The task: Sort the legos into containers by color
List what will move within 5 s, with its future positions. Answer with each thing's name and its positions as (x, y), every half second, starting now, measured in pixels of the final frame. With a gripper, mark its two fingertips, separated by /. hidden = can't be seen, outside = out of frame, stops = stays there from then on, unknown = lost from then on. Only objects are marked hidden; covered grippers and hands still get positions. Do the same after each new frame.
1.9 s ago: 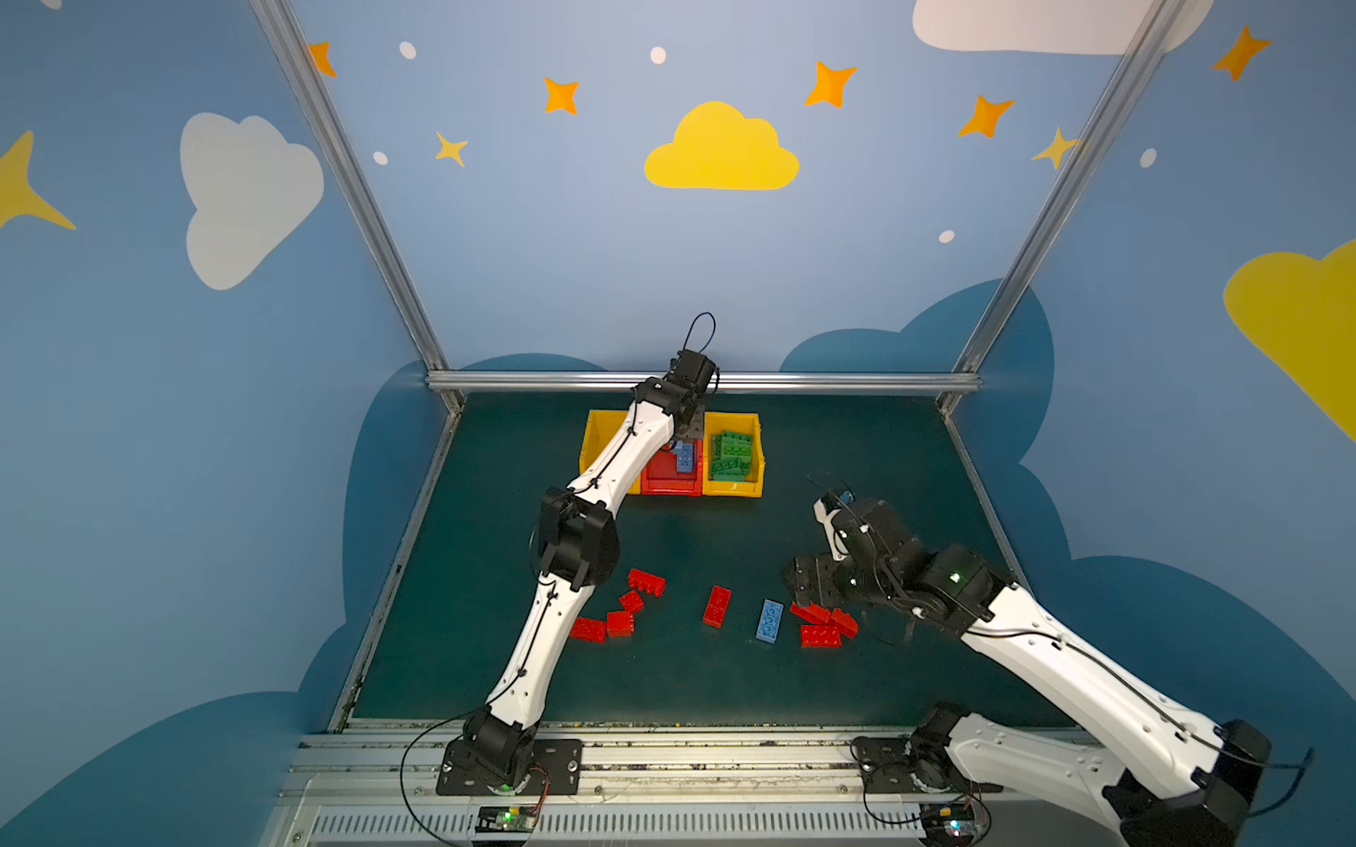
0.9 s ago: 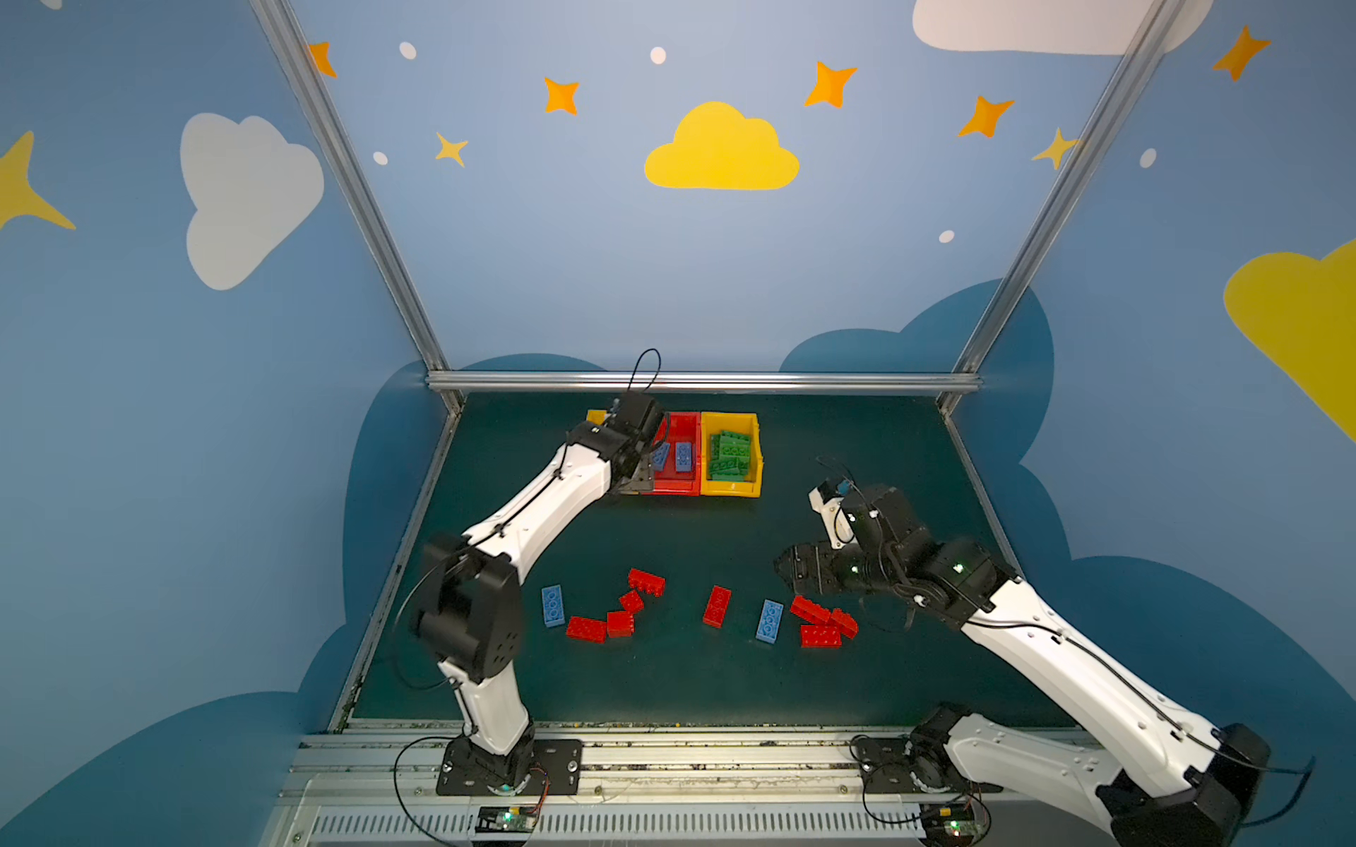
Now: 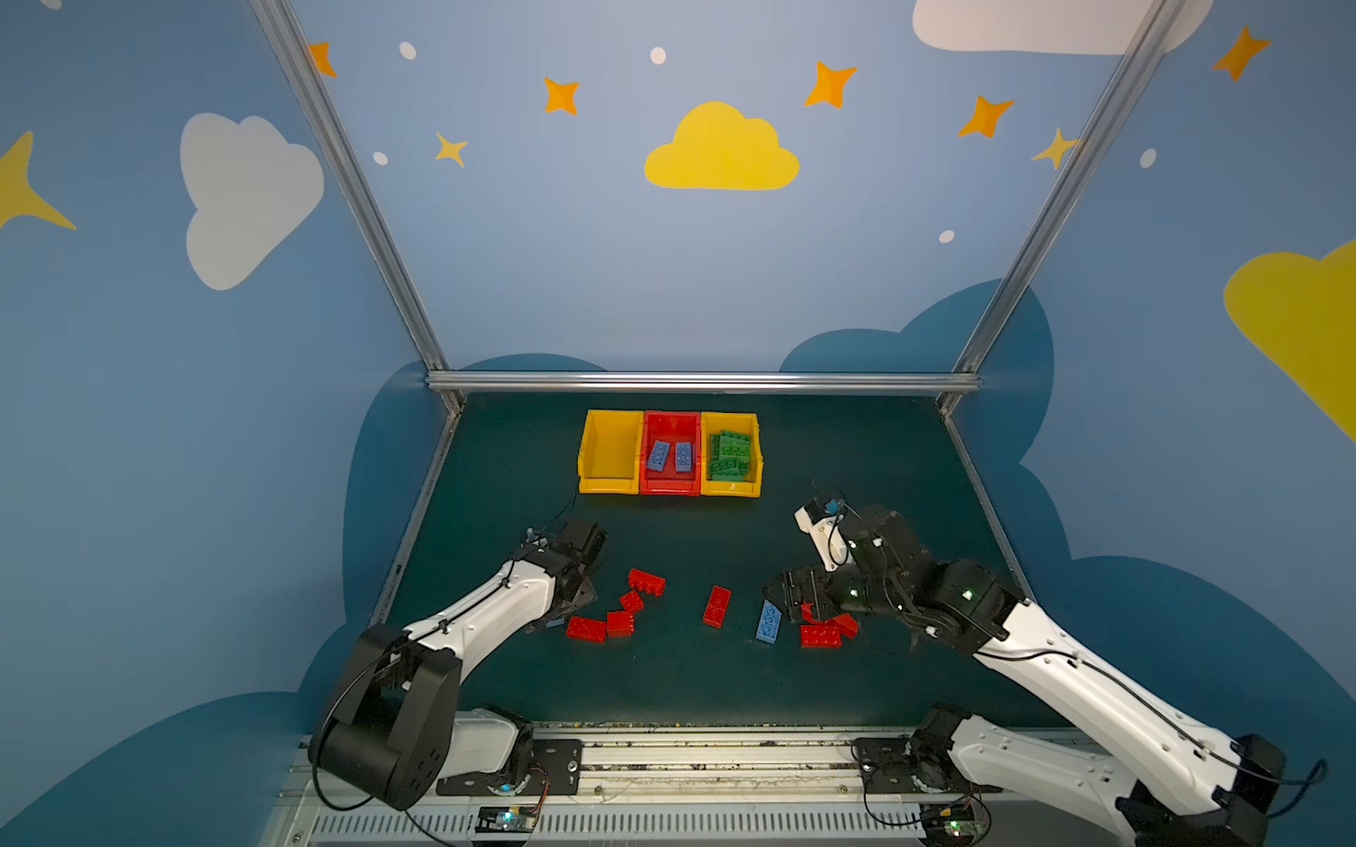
blue lego brick: (553, 606) (553, 606) hidden hidden hidden (672, 455) hidden (672, 451) stops
left gripper: (545, 608)/(574, 612) (545, 610)/(568, 614) (557, 599)/(576, 603) (614, 503)/(633, 507) (653, 450)/(676, 454) (669, 453)/(697, 457) (699, 497)/(729, 502) (745, 613)/(777, 619) (754, 634)/(784, 641) (757, 629)/(778, 635) (738, 597)/(759, 602)
right gripper: (765, 587)/(773, 606) (769, 587)/(778, 606) (769, 584)/(778, 603) (776, 575)/(784, 594) (790, 560)/(795, 580) (803, 556)/(808, 575) (821, 571)/(825, 590) (848, 601)/(852, 621) (858, 607)/(862, 627) (857, 606)/(861, 625) (851, 597)/(855, 616)

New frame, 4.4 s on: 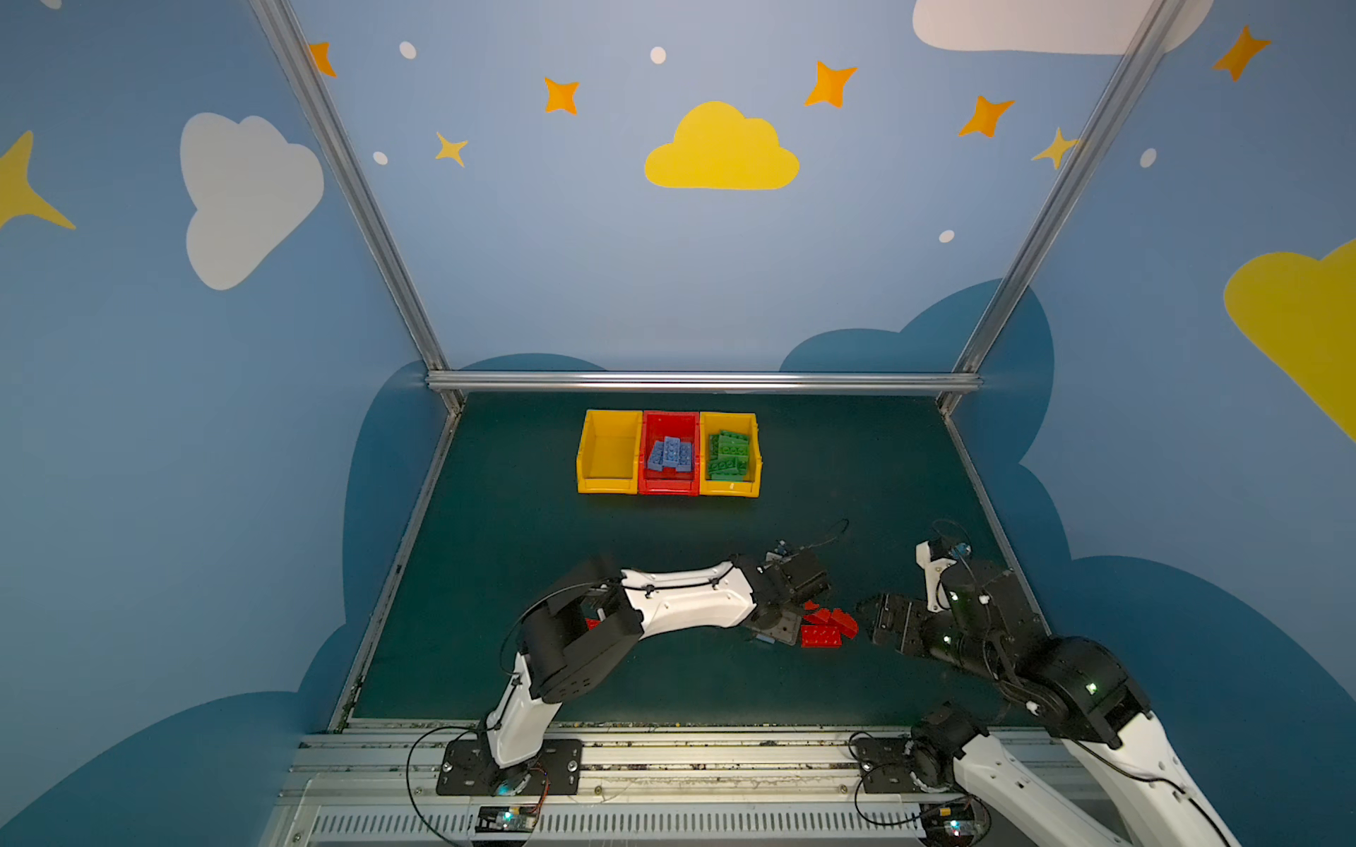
blue lego brick: (769, 625) hidden hidden hidden (654, 449) (651, 449) (650, 449) (650, 449) hidden (650, 449) (650, 449)
red lego brick: hidden (714, 606) (714, 606) (714, 606) (714, 606) (714, 606) (714, 606) hidden hidden hidden (604, 445)
left gripper: (761, 635)/(782, 642) (742, 603)/(763, 608) (708, 542)/(729, 545) (670, 474)/(693, 478) (661, 474)/(690, 478) (691, 568)/(721, 572) (701, 612)/(731, 617) (708, 604)/(731, 607) (661, 518)/(680, 520) (597, 449)/(617, 451) (594, 440)/(623, 442)
right gripper: (858, 608)/(862, 627) (852, 599)/(857, 618) (838, 580)/(842, 599) (816, 553)/(818, 572) (809, 548)/(811, 567) (826, 572)/(830, 591) (836, 592)/(841, 611) (834, 591)/(838, 610) (815, 569)/(819, 588) (778, 531)/(782, 548) (770, 531)/(774, 548)

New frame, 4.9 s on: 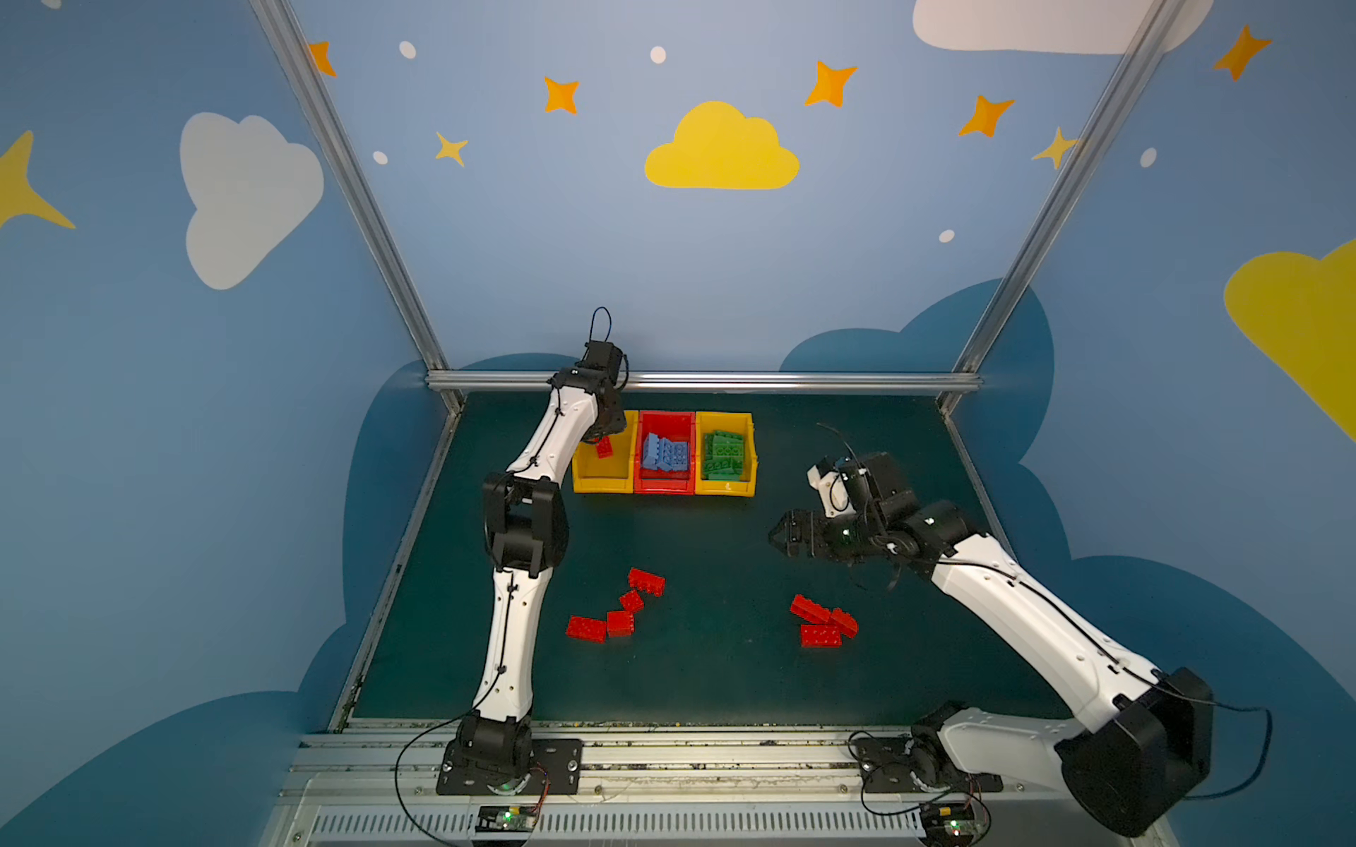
red lego brick: (646, 582) (646, 582) (646, 582) (646, 582) hidden hidden hidden hidden (612, 462) hidden (614, 466)
left gripper: (591, 434)/(621, 436) (610, 478)/(639, 479) (628, 528)/(658, 529) (646, 587)/(676, 591) (643, 590)/(665, 594) (643, 577)/(662, 580) (623, 515)/(642, 517) (595, 444)/(616, 446) (595, 439)/(623, 440) (604, 516)/(635, 515) (617, 597)/(646, 595)
right gripper: (769, 529)/(773, 546) (773, 539)/(777, 556) (779, 556)/(784, 574) (788, 587)/(794, 606) (788, 588)/(794, 607) (788, 587)/(794, 606) (777, 571)/(783, 590) (762, 548)/(766, 567) (756, 532)/(760, 551) (757, 556)/(763, 575) (765, 591)/(771, 610)

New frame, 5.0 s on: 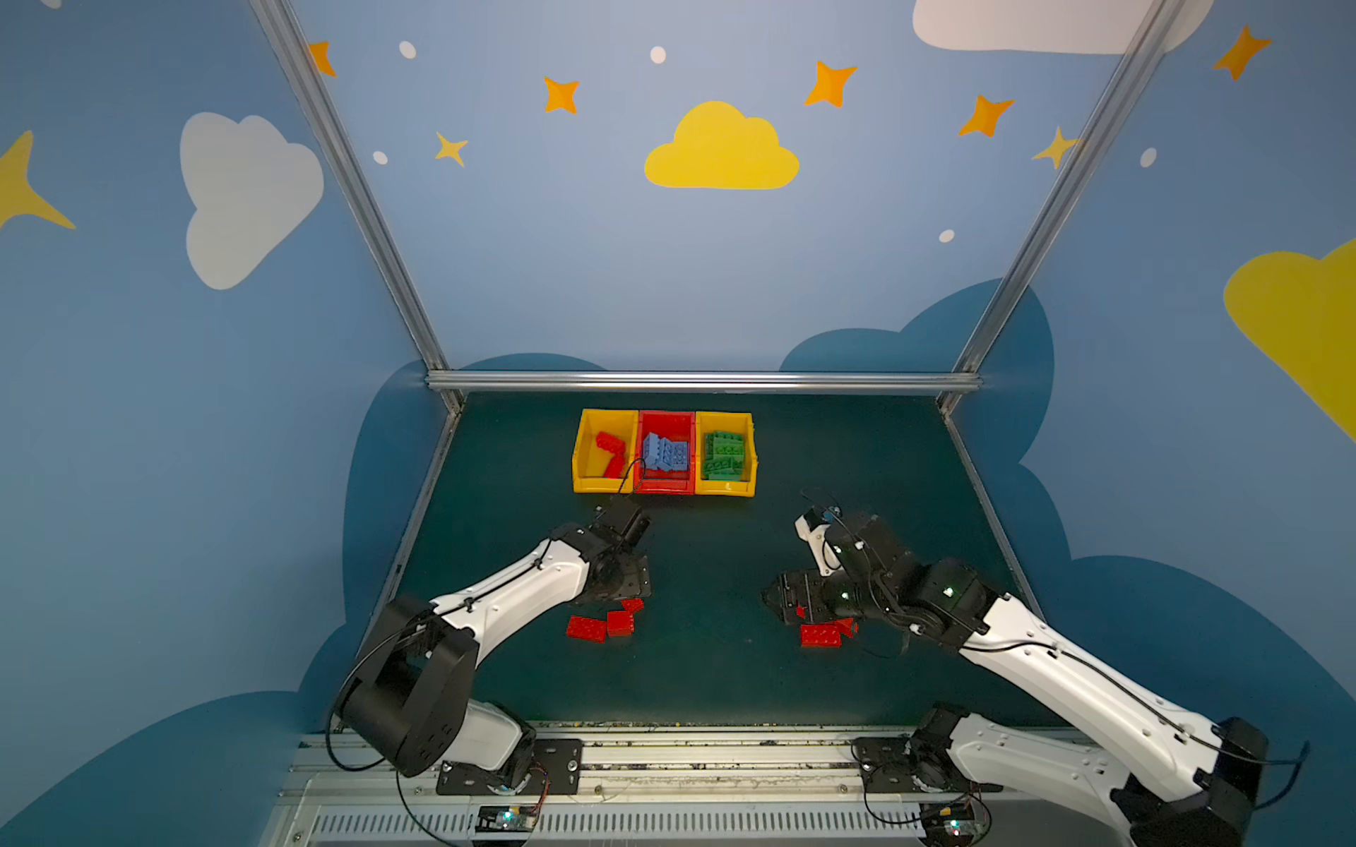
small red lego brick: (631, 601) hidden hidden hidden hidden hidden hidden hidden (600, 466) stops
left gripper: (617, 597)/(646, 595) (631, 608)/(660, 607) (645, 612)/(675, 612) (648, 615)/(671, 614) (645, 593)/(666, 591) (616, 496)/(637, 493) (595, 445)/(618, 443) (595, 466)/(624, 464) (602, 579)/(634, 576) (614, 628)/(646, 626) (619, 639)/(649, 637)
right gripper: (765, 591)/(771, 610) (770, 596)/(776, 615) (775, 599)/(781, 618) (777, 599)/(783, 618) (780, 594)/(786, 613) (778, 567)/(782, 586) (771, 541)/(775, 558) (769, 537)/(774, 554) (767, 581)/(775, 600) (769, 600)/(777, 619) (770, 604)/(778, 623)

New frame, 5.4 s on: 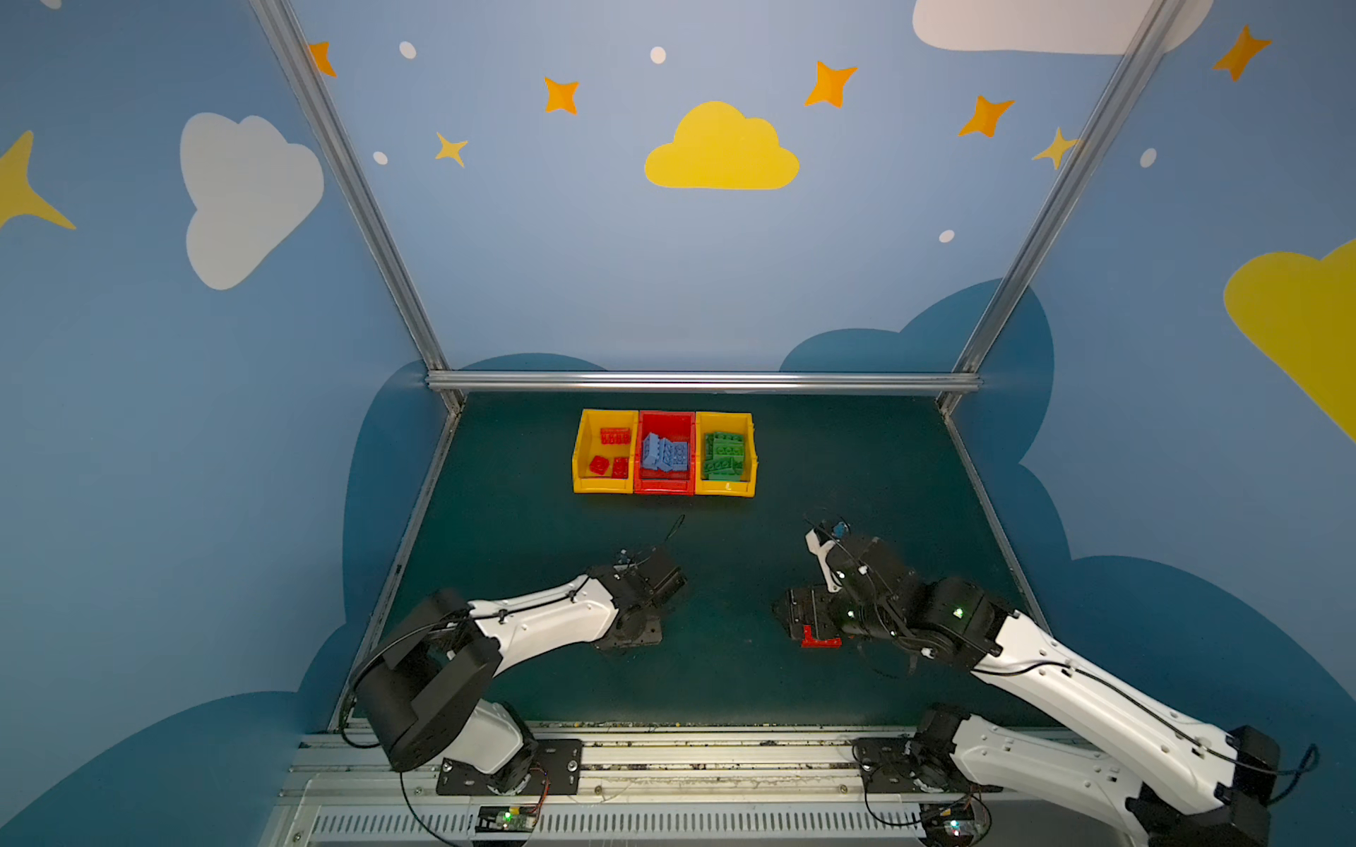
red lego brick: hidden (587, 629) (587, 629) (587, 629) (587, 629) (587, 629) hidden hidden hidden hidden (610, 614)
left gripper: (623, 644)/(644, 642) (638, 610)/(659, 608) (620, 534)/(645, 531) (603, 458)/(632, 454) (601, 460)/(631, 454) (602, 529)/(631, 520) (595, 601)/(625, 589) (588, 645)/(618, 631) (594, 641)/(623, 629) (600, 629)/(625, 618) (605, 617)/(627, 608)
right gripper: (775, 606)/(782, 625) (782, 601)/(788, 620) (768, 563)/(774, 582) (755, 524)/(759, 543) (750, 524)/(754, 543) (745, 551)/(752, 570) (738, 583)/(747, 602) (734, 605)/(744, 624) (738, 602)/(749, 621) (744, 596)/(753, 615) (749, 590)/(758, 609)

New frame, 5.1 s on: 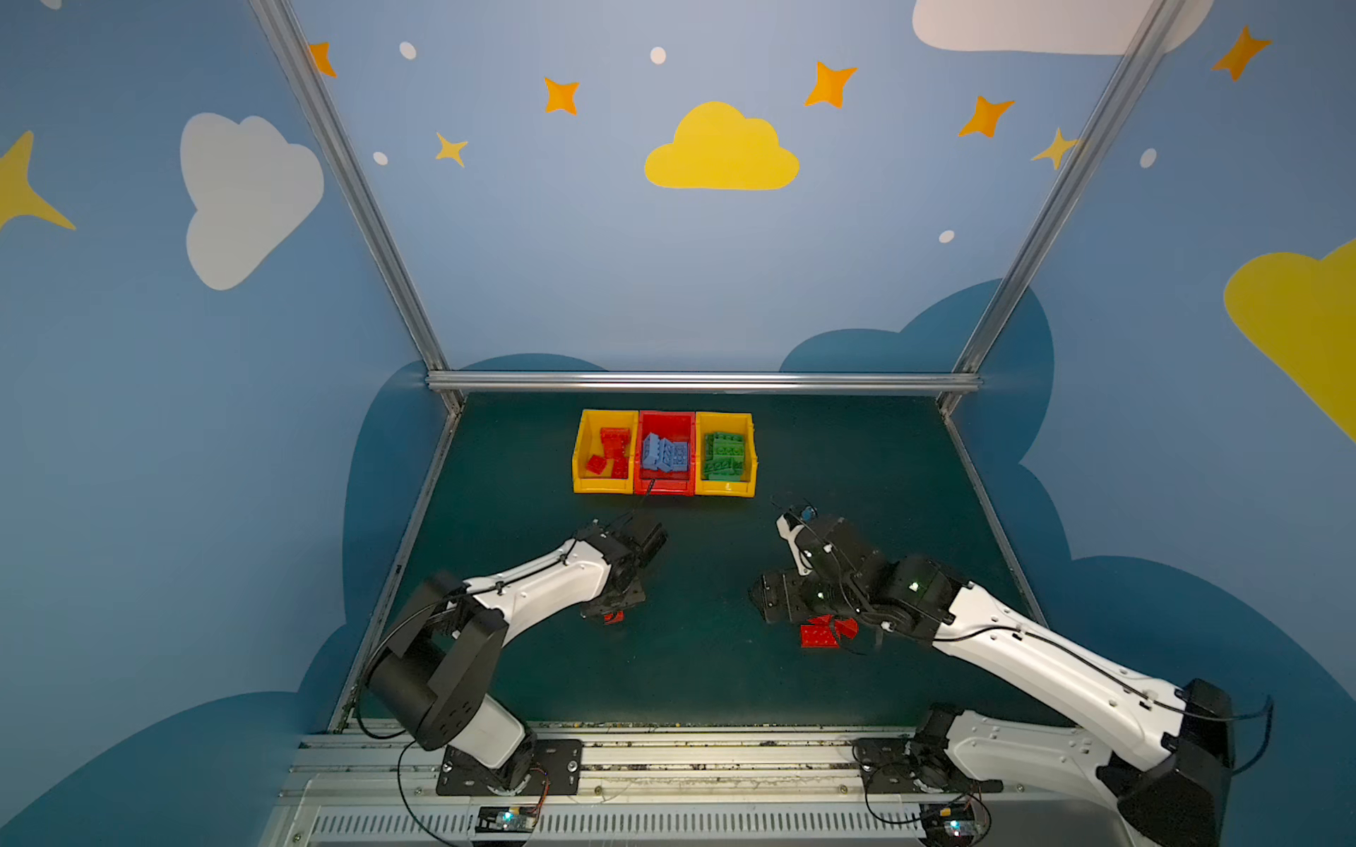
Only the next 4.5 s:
red lego brick: (610, 614) (604, 501) (600, 449) hidden (600, 451) stops
red lego brick: hidden (809, 610) (809, 610) (809, 610) (809, 610) hidden hidden (689, 498) (649, 479) (612, 453)
left gripper: (606, 614)/(627, 606) (599, 499)/(620, 492) (599, 442)/(625, 436) (635, 460)/(664, 457) (639, 559)/(669, 555) (624, 590)/(652, 583) (607, 597)/(631, 589) (591, 606)/(613, 595) (580, 610)/(600, 596) (578, 610)/(600, 593)
right gripper: (750, 589)/(759, 608) (763, 566)/(768, 585) (770, 546)/(774, 565) (781, 552)/(786, 571) (784, 585)/(790, 606) (791, 601)/(792, 620) (789, 601)/(784, 618) (730, 535)/(727, 555) (652, 474)/(650, 493) (608, 449)/(612, 468)

